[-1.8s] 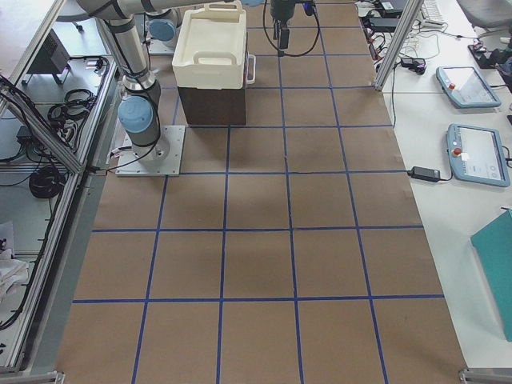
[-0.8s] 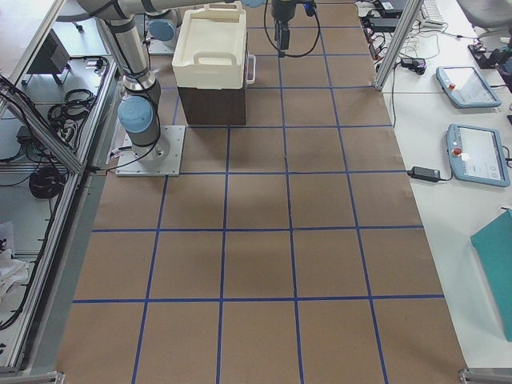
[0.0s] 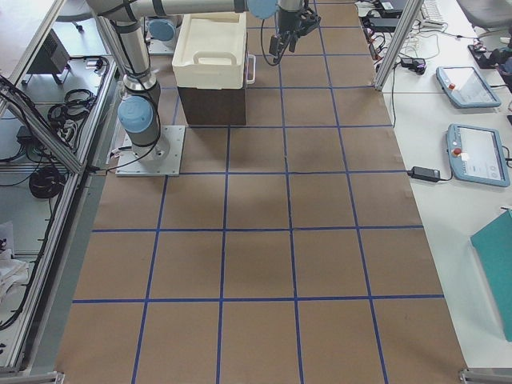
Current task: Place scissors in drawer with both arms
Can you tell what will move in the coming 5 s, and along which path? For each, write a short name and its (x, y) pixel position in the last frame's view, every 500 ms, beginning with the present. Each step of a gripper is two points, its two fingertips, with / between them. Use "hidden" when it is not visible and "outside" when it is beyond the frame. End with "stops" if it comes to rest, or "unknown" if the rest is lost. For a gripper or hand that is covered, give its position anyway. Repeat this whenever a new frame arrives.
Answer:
robot's left gripper: outside outside outside outside outside outside outside outside outside outside outside/(281, 0)
robot's right gripper: (292, 53)/(276, 63) (294, 57)/(275, 62) (291, 59)/(271, 60) (287, 60)/(267, 58) (281, 64)/(262, 60) (275, 68)/(257, 62) (271, 72)/(253, 65) (269, 73)/(251, 66) (267, 75)/(250, 68) stops

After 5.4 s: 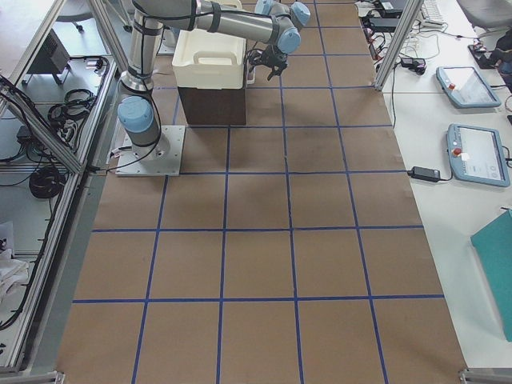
wooden drawer with white handle: (227, 74) (232, 73) (236, 73) (240, 73) (244, 74) (249, 74) (253, 74) (257, 74) (260, 74) stops
robot's left gripper: (297, 4)/(283, 4) (297, 8)/(283, 9) (296, 11)/(283, 12) (294, 13)/(282, 14) (291, 14)/(285, 14) (291, 11)/(286, 11) outside outside outside (280, 0)/(274, 0) (279, 2)/(272, 2)
robot's right gripper: (267, 79)/(250, 72) (274, 78)/(256, 73) (280, 76)/(262, 72) (286, 73)/(268, 70) (290, 74)/(272, 72) (295, 74)/(277, 72) (297, 74)/(279, 73) (301, 74)/(283, 73) (304, 73)/(286, 72) (306, 74)/(287, 73) (308, 75)/(290, 74)

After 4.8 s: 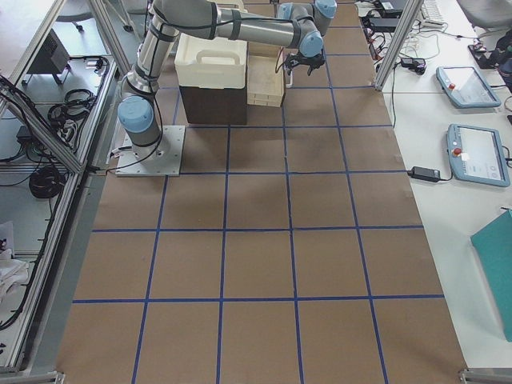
orange-handled scissors: (274, 2) (274, 4) (274, 5) (275, 7) (275, 12) (276, 18) (275, 25) (274, 33) (275, 48) (274, 57) (272, 65)
robot's left gripper: (279, 3)/(273, 3) (279, 2)/(273, 2) (279, 4)/(273, 4) (278, 6)/(272, 6) (279, 4)/(272, 4) (279, 8)/(272, 8) (274, 22)/(267, 23) (275, 32)/(268, 32) (279, 47)/(273, 47) (277, 58)/(271, 58) (275, 64)/(268, 64)
robot's right gripper: (307, 75)/(289, 74) (310, 75)/(292, 74) (313, 75)/(295, 75) (315, 76)/(297, 75) (314, 68)/(296, 68) (315, 54)/(299, 62) (315, 51)/(308, 65) (309, 48)/(306, 63) (304, 48)/(303, 63) (302, 48)/(301, 63) (298, 48)/(297, 63)

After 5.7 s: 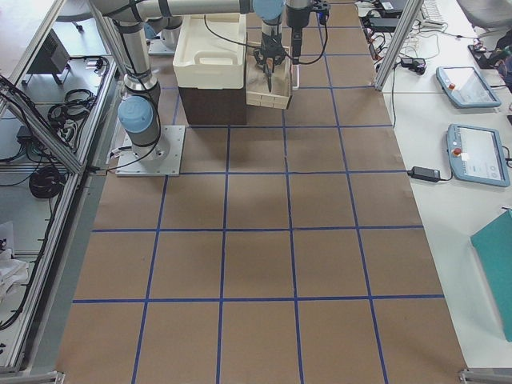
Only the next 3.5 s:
robot's left gripper: (274, 70)/(266, 70) (277, 70)/(265, 71) (279, 52)/(262, 55) (282, 20)/(265, 28) outside/(276, 2) outside outside outside
robot's right gripper: (296, 50)/(296, 64) (296, 50)/(295, 64) (296, 49)/(296, 64) (293, 45)/(293, 60) (285, 40)/(287, 56) (283, 40)/(284, 56) (280, 42)/(282, 58) (279, 43)/(281, 59)

